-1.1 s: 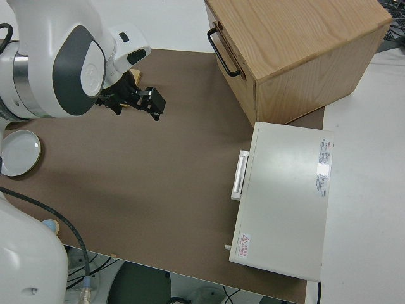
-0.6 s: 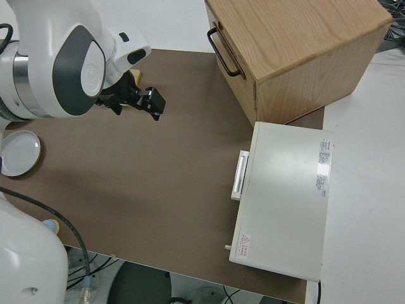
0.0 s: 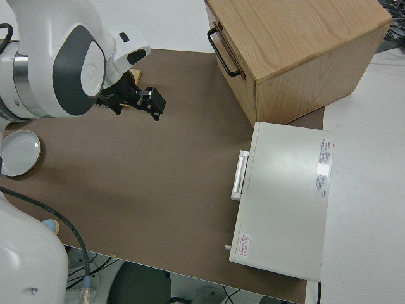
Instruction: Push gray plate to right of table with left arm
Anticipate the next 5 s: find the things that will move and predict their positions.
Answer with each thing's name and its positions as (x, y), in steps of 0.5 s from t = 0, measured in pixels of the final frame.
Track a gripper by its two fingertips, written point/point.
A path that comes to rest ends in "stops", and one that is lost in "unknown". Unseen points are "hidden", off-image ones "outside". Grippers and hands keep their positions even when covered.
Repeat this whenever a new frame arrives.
gray plate: (20, 153) (20, 153) (20, 153) (20, 153) (20, 153) (20, 153) (20, 153) (20, 153) (27, 154) (44, 158) (61, 162)
left gripper: outside outside outside outside outside outside (6, 155)/(4, 146) (4, 155)/(3, 150) (10, 156)/(9, 154) (26, 161)/(26, 159) (43, 166)/(43, 164)

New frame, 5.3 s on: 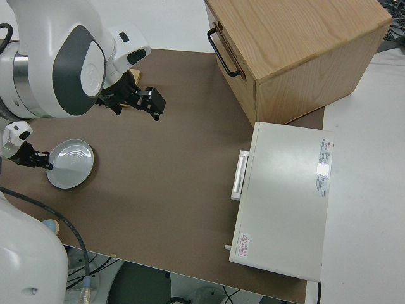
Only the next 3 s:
gray plate: (70, 164) (80, 166) (90, 167) (107, 167) (123, 166) (126, 165) (128, 164)
left gripper: (51, 168)/(52, 166) (60, 171)/(61, 168) (70, 174)/(70, 171) (87, 174)/(88, 171) (101, 174)/(102, 171) (89, 171)/(101, 165) (81, 168)/(100, 161)

